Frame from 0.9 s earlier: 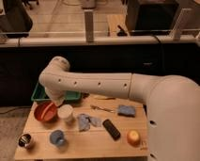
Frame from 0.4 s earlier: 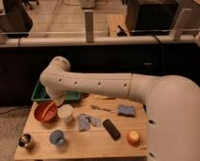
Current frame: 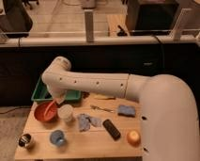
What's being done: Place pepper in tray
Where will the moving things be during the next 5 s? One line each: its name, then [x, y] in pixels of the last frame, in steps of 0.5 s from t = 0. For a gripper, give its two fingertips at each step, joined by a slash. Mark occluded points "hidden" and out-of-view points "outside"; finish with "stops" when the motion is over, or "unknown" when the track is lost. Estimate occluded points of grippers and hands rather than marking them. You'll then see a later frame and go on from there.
red chili pepper: [49, 107] [51, 105] [51, 96] [55, 92] [59, 87] [61, 88] [64, 90] [67, 91] [68, 92] stops
robot's right gripper: [54, 99]/[53, 98] [56, 97]/[55, 96] [55, 89]/[54, 88] [59, 83]/[58, 82] [64, 83]/[61, 79] [69, 89]/[61, 76] [67, 91]/[57, 74] [64, 90]/[53, 74] stops

